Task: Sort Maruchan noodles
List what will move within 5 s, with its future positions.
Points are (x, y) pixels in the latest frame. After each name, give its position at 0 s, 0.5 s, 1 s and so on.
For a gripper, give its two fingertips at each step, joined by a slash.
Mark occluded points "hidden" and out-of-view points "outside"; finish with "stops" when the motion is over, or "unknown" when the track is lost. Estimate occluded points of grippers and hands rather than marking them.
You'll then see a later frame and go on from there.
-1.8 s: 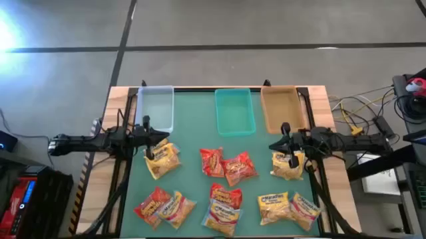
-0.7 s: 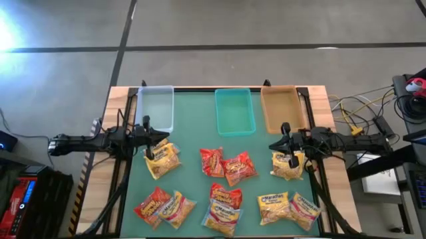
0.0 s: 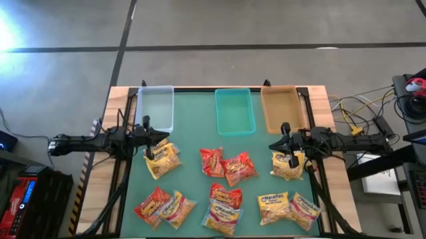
robot's right gripper: (268, 149)/(268, 149) (268, 149)/(268, 149) (268, 149)/(268, 149) (268, 149)/(268, 149) (268, 149)/(268, 149) (268, 149)/(268, 149) (267, 143)/(267, 143) (267, 142)/(267, 142) (267, 143)/(267, 142) (270, 139)/(270, 138) (271, 136)/(271, 135)

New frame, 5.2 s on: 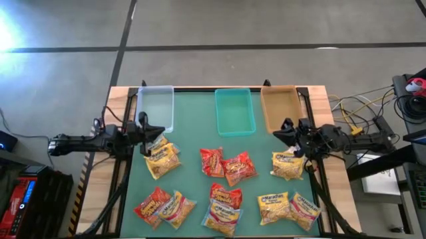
robot's left gripper: (165, 129)/(165, 129) (161, 116)/(161, 116) (163, 116)/(163, 116) (159, 111)/(159, 111) (176, 123)/(176, 123) (190, 131)/(190, 131) (209, 146)/(209, 146) (219, 161)/(219, 161) (225, 169)/(225, 169) stops
robot's right gripper: (269, 135)/(269, 135) (264, 133)/(264, 133) (271, 123)/(271, 122) (266, 122)/(266, 122) (254, 131)/(254, 131) (249, 141)/(249, 141) (248, 154)/(248, 154) (248, 172)/(248, 172) (247, 178)/(247, 177) (244, 173)/(244, 173) (242, 173)/(242, 172)

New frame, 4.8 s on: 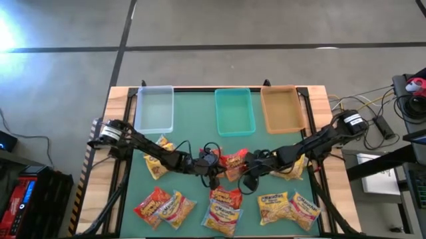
robot's left gripper: (227, 170)/(227, 170) (228, 170)/(228, 170) (229, 169)/(229, 169) (230, 170)/(230, 170) (233, 172)/(233, 172) (235, 175)/(235, 175) (234, 171)/(234, 171) (232, 170)/(232, 170) (226, 164)/(226, 164) stops
robot's right gripper: (242, 173)/(243, 173) (245, 169)/(245, 169) (246, 167)/(246, 167) (246, 166)/(247, 166) (248, 166)/(248, 165) (247, 167)/(247, 166) (242, 163)/(242, 163) (244, 163)/(244, 163) (250, 170)/(252, 168) (252, 170)/(256, 163) (252, 154)/(257, 148)

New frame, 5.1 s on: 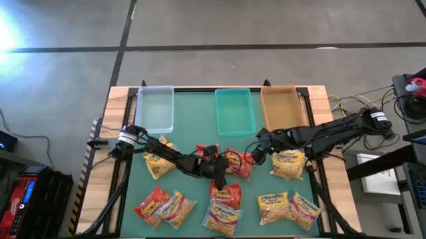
red Maruchan noodle packet: (238, 163) (238, 163) (238, 163) (237, 163) (237, 163) (238, 163) (239, 164) (243, 157) (254, 132) (272, 102) (274, 98)
robot's left gripper: (226, 163)/(226, 163) (226, 160)/(226, 160) (226, 159)/(226, 159) (226, 159)/(226, 159) (227, 157)/(227, 157) (230, 157)/(230, 157) (228, 156)/(228, 156) (228, 154)/(228, 154) (228, 152)/(228, 152) (227, 141)/(227, 141) (225, 135)/(225, 135)
robot's right gripper: (252, 152)/(257, 146) (247, 155)/(252, 151) (242, 158)/(246, 154) (241, 161)/(244, 158) (242, 161)/(243, 160) (243, 162)/(243, 162) (244, 162)/(244, 162) (249, 155)/(249, 155) (262, 131)/(262, 131) (278, 106)/(278, 105) (280, 100)/(280, 100)

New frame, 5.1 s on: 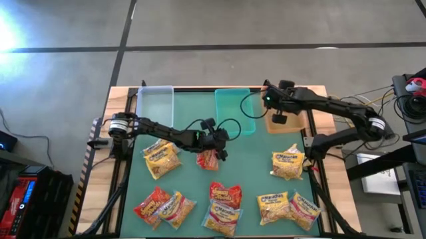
robot's left gripper: (225, 135)/(225, 135) (225, 136)/(225, 136) (225, 136)/(225, 136) (225, 135)/(225, 135) (225, 136)/(225, 136) (225, 136)/(225, 136) (227, 142)/(227, 142) (227, 163)/(227, 163) (221, 182)/(221, 182) (216, 169)/(216, 169) (220, 185)/(220, 185)
robot's right gripper: (279, 100)/(279, 100) (274, 97)/(274, 96) (281, 93)/(281, 93) (273, 95)/(273, 94) (271, 94)/(271, 94) (279, 86)/(279, 84) (272, 90)/(273, 87) (253, 127)/(253, 125) (246, 166)/(246, 164) (243, 176)/(243, 174) (243, 184)/(244, 181)

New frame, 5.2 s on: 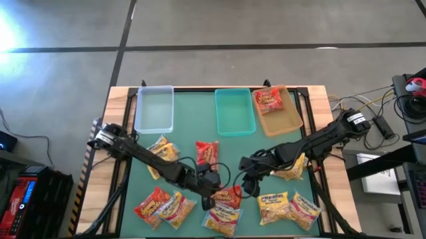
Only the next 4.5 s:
red Maruchan noodle packet: (226, 197) (226, 197) (224, 195) (222, 194) (223, 192) (225, 189) (227, 188) (227, 188) (226, 183) (225, 179)
robot's left gripper: (221, 190)/(221, 190) (220, 194)/(220, 194) (221, 193)/(221, 193) (224, 186)/(224, 186) (226, 178)/(226, 178) (225, 177)/(225, 177) (223, 189)/(223, 189) (221, 193)/(221, 193) (218, 188)/(218, 188) (218, 183)/(218, 183)
robot's right gripper: (242, 186)/(243, 181) (239, 190)/(241, 182) (234, 195)/(236, 186) (233, 199)/(234, 189) (235, 197)/(235, 192) (235, 176)/(235, 173) (235, 167)/(236, 163) (239, 183)/(240, 177) (239, 180)/(241, 172) (238, 177)/(240, 169)

